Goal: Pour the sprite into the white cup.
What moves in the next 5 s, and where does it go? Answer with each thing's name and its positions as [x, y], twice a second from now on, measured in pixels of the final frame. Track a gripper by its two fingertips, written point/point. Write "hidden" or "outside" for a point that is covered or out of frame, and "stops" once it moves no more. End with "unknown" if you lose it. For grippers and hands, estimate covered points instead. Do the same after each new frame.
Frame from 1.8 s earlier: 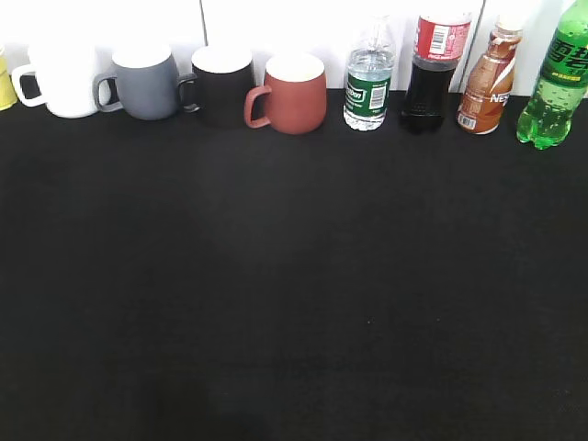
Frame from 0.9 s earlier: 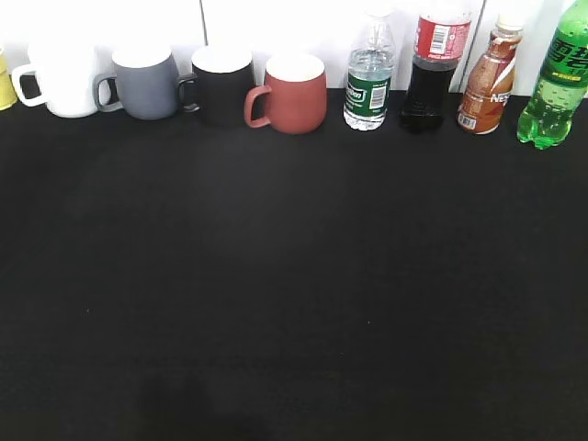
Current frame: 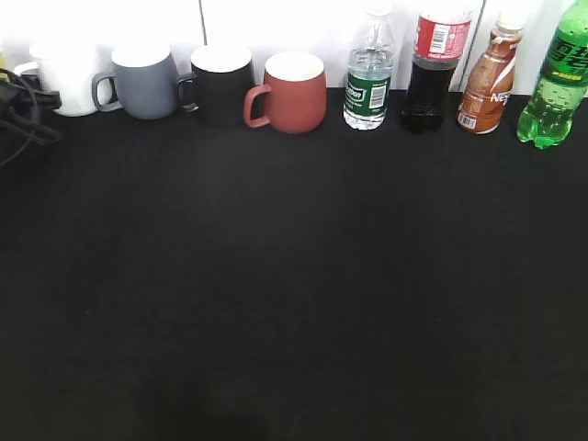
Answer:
white mug: [64, 78] [66, 79] [88, 71] [128, 62] [175, 110] [176, 111] [190, 123] [204, 135] [218, 164] [233, 202] [240, 216]
green Sprite bottle: [561, 72] [561, 72] [561, 72] [561, 72] [561, 72] [564, 72] [573, 69] [583, 67] [521, 72] [420, 82] [382, 87]
robot's left gripper: [11, 87]/[38, 85] [29, 75]/[35, 75] outside/[0, 30] [65, 19]/[71, 20] [124, 66]/[130, 68] [124, 66]/[130, 67] [124, 66]/[130, 67] [141, 70]/[147, 73] [199, 132]/[204, 135] [207, 157]/[212, 159] [208, 160]/[212, 163]
robot's right gripper: outside outside outside outside outside [542, 95]/outside [526, 85]/[565, 85] [565, 61]/outside [407, 96]/[440, 56] [401, 99]/[410, 52] [402, 89]/[408, 42]

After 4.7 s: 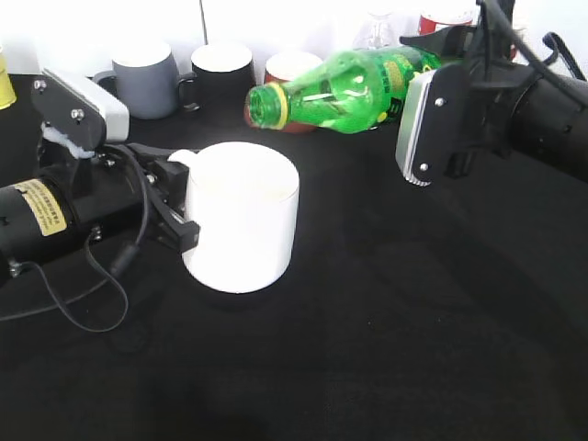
white mug: [239, 216] [241, 216] [243, 217] [245, 217] [245, 218] [244, 216] [242, 205] [58, 96] [38, 82] [53, 79] [57, 80]
green Sprite bottle: [383, 85] [382, 87] [380, 89] [379, 91] [379, 91] [379, 79] [379, 44] [463, 19] [548, 22] [548, 22] hidden
robot's left gripper: [206, 163]/[210, 166] [208, 160]/[212, 163] [214, 156]/[218, 159] [214, 157]/[218, 160] [214, 158]/[219, 161] [214, 159]/[219, 162] [208, 148]/[213, 151] outside outside [18, 72]/[28, 71] outside
robot's right gripper: [401, 90]/[410, 43] [403, 88]/[407, 41] [403, 79]/[406, 32] [404, 74]/[405, 28] [404, 74]/[405, 28] [404, 73]/[405, 28] [396, 73]/[413, 27] [425, 19]/[463, 12] [513, 18]/[551, 17] [513, 18]/[551, 17] [555, 11]/outside

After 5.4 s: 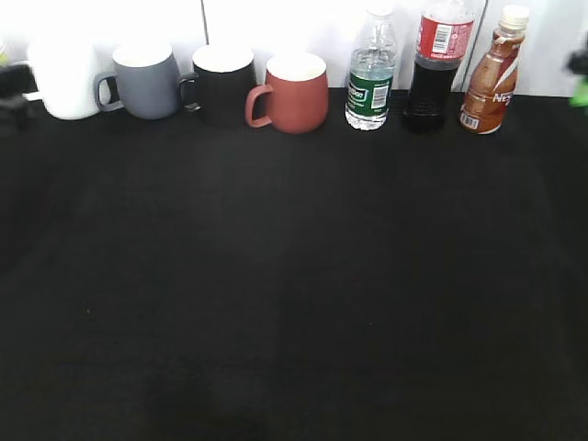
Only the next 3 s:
green Sprite bottle: [586, 51] [567, 65] [563, 68] stops
robot's left gripper: outside/[23, 74] [12, 79]/[39, 81] [14, 88]/[40, 89] outside/[2, 231] outside stops
robot's right gripper: outside [537, 78]/[574, 79] [540, 103]/[585, 106] outside outside stops

